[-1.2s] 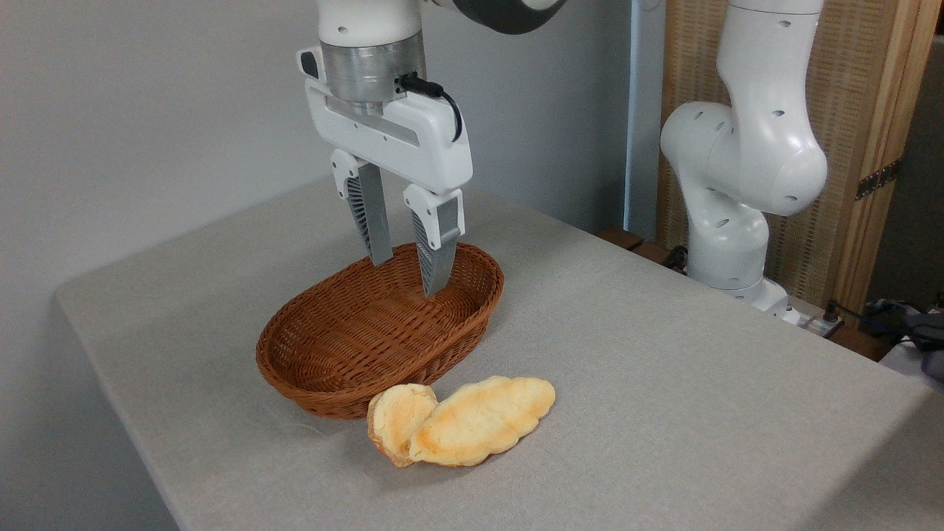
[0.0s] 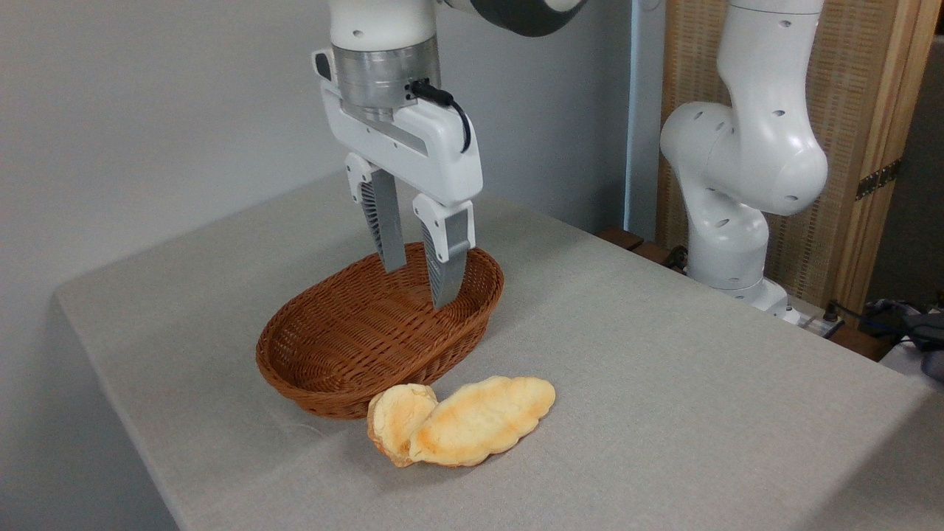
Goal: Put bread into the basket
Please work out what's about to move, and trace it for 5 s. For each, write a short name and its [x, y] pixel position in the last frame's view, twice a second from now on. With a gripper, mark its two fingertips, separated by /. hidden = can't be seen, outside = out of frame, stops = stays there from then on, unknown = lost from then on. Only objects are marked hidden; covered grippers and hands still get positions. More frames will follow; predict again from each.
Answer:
long oval golden bread: [481, 420] [481, 420] [481, 420] [481, 420] [484, 424] [487, 426] [487, 427] [486, 427] [481, 419] [438, 375] [372, 308]
robot gripper: [394, 270]/[440, 308] [440, 298]/[478, 345] [465, 353]/[499, 403] [475, 381]/[504, 429] [481, 394]/[512, 443] [486, 407]/[518, 455] [489, 413]/[520, 457] [494, 420]/[512, 445] [494, 415]/[504, 431] [450, 370]/[461, 384] [382, 304]/[392, 317]

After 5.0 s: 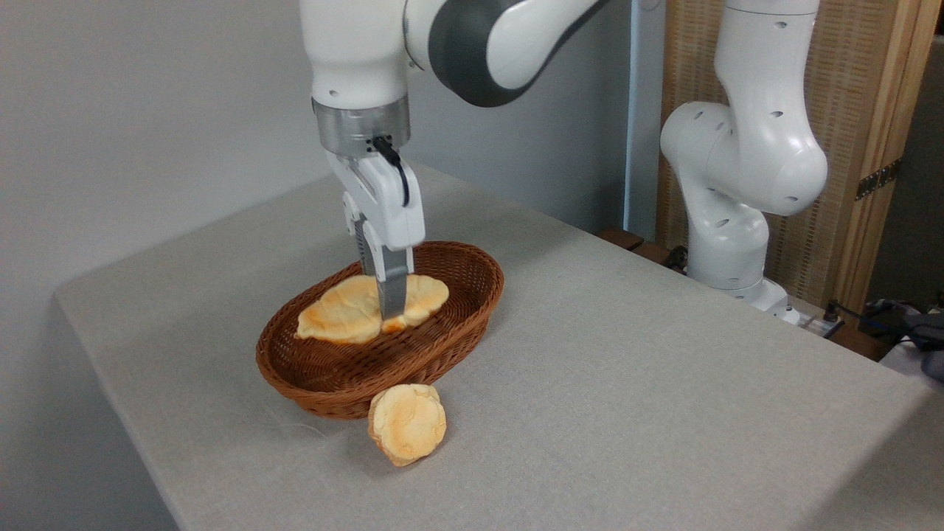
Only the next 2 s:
long oval golden bread: [372, 308] [357, 283] [358, 294] [376, 345] [373, 345]
robot gripper: [382, 304]/[392, 317] [369, 280]/[379, 292] [357, 270]/[385, 305] [353, 271]/[384, 306] [349, 275]/[386, 312]

